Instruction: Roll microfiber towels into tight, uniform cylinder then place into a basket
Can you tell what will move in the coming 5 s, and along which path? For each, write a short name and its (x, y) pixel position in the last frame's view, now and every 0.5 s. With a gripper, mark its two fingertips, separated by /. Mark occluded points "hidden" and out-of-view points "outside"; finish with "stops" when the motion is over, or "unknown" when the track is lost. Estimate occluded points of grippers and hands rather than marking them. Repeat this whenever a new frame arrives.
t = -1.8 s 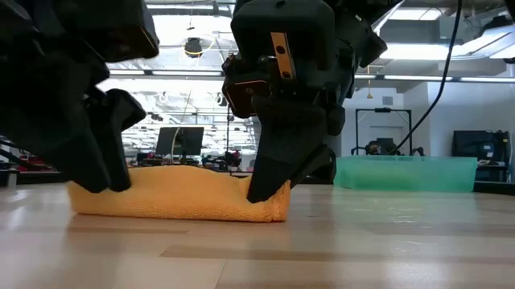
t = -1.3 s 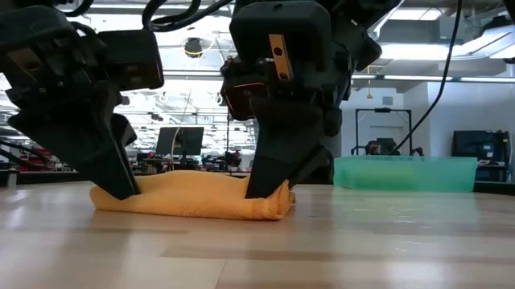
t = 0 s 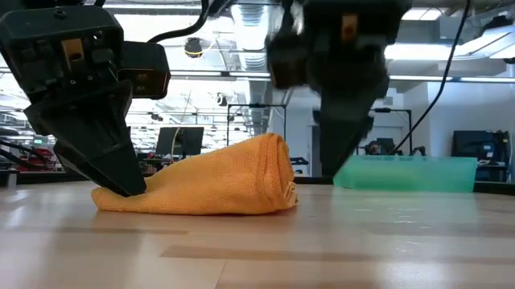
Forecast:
orange microfiber towel: (201, 180) (201, 183) (201, 187) (205, 193) (220, 189) (223, 191) (223, 193) (223, 190) stops
robot's left gripper: (127, 221)/(128, 217) (133, 218)/(136, 214) (137, 217)/(139, 213) (147, 196)/(144, 189) (155, 106)/(141, 89) (193, 176)/(186, 175) (181, 198)/(182, 195) (175, 203)/(177, 201) (176, 205)/(179, 201) stops
robot's right gripper: (330, 160)/(330, 176) (240, 90)/(241, 105) (248, 162)/(248, 163) (258, 215)/(259, 215) (271, 199)/(271, 198) (270, 198)/(271, 198) (272, 199)/(272, 199) (280, 182)/(282, 182) (315, 98)/(313, 96) (272, 146)/(266, 133) (270, 177)/(258, 155)

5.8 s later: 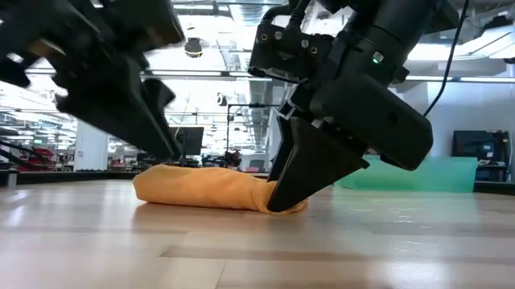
orange microfiber towel: (219, 189) (219, 189) (222, 191) (229, 192) (188, 193) (149, 197) (148, 203) (148, 203) (147, 202) (147, 200) (154, 204)
robot's left gripper: (180, 161)/(171, 162) (161, 128)/(139, 141) (178, 177)/(153, 198) (173, 212)/(164, 220) (79, 203)/(75, 199) (25, 200)/(21, 194) (52, 205)/(46, 200) (78, 213)/(72, 209) (69, 218)/(37, 199) (61, 88)/(17, 53) (100, 151)/(69, 143)
robot's right gripper: (282, 232)/(275, 213) (282, 233)/(275, 214) (282, 233)/(275, 214) (286, 236)/(279, 222) (309, 224)/(304, 226) (296, 253)/(296, 258) (291, 256)/(291, 260) (289, 256)/(289, 260) (285, 257)/(286, 261) (280, 256)/(281, 259) (280, 256)/(281, 260)

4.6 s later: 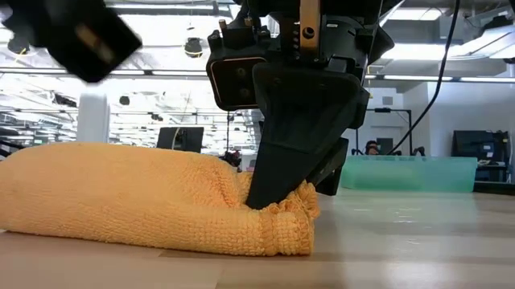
orange microfiber towel: (146, 200) (156, 206) (161, 210) (178, 194) (187, 196) (196, 202) (205, 196) (209, 193) (210, 196) stops
robot's left gripper: (43, 30)/outside (113, 176)/(91, 171) (107, 227)/(94, 226) (135, 216)/(128, 212) (143, 213)/(136, 210) (145, 211)/(139, 208) (164, 148)/(155, 141) (172, 182)/(166, 179) (155, 236)/(148, 235) (158, 238)/(152, 236) (159, 237)/(153, 235)
robot's right gripper: (280, 256)/(281, 260) (280, 255)/(281, 260) (269, 241)/(276, 265) (301, 112)/(300, 142) (245, 107)/(242, 131) (289, 224)/(289, 225) (290, 225)/(290, 225) (287, 224)/(287, 225) (286, 223)/(288, 225) (327, 96)/(322, 111) (282, 61)/(279, 76)

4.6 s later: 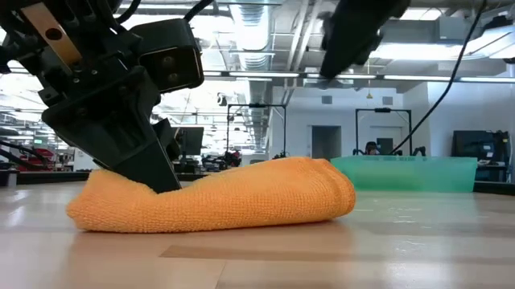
orange microfiber towel: (212, 198) (212, 198) (213, 199) (215, 198) (217, 196) (239, 193) (293, 179) (330, 151) (362, 125) (390, 108) (396, 130)
robot's left gripper: (158, 238)/(152, 236) (160, 237)/(153, 235) (160, 237)/(154, 235) (178, 224)/(172, 222) (166, 194)/(158, 193) (102, 191)/(88, 189) (8, 177)/outside (10, 175)/outside (11, 174)/outside (96, 157)/(81, 151) (180, 116)/(178, 114)
robot's right gripper: (329, 65)/(324, 80) (279, 86)/(275, 99) (233, 154)/(232, 164) (246, 208)/(247, 224) (261, 242)/(261, 245) (255, 233)/(255, 234) (302, 182)/(302, 182) (323, 136)/(323, 136) (349, 92)/(349, 92) (388, 102)/(388, 102) (391, 127)/(391, 127)

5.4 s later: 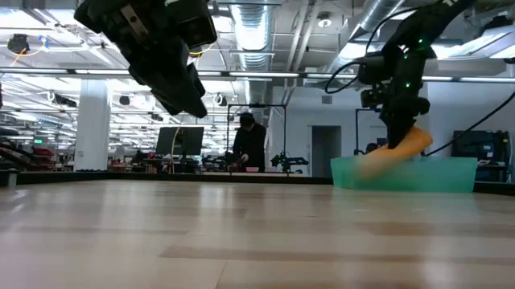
orange microfiber towel: (394, 154) (391, 163) (389, 170) (390, 172) stops
robot's left gripper: (205, 115)/(205, 115) (199, 123)/(199, 123) (196, 127)/(196, 126) (206, 124)/(206, 123) (213, 60)/(213, 60) (180, 82)/(180, 82) (154, 81)/(154, 81) (144, 73)/(144, 73) (145, 74)/(145, 74) (139, 49)/(139, 49) (139, 71)/(139, 71)
robot's right gripper: (389, 151)/(389, 151) (383, 165)/(383, 165) (384, 165)/(382, 165) (384, 155)/(380, 156) (378, 96)/(376, 101) (400, 27)/(384, 45) (446, 7)/(416, 30) (451, 39)/(424, 58) (436, 51)/(413, 66) (439, 46)/(414, 64) (440, 47)/(415, 65)

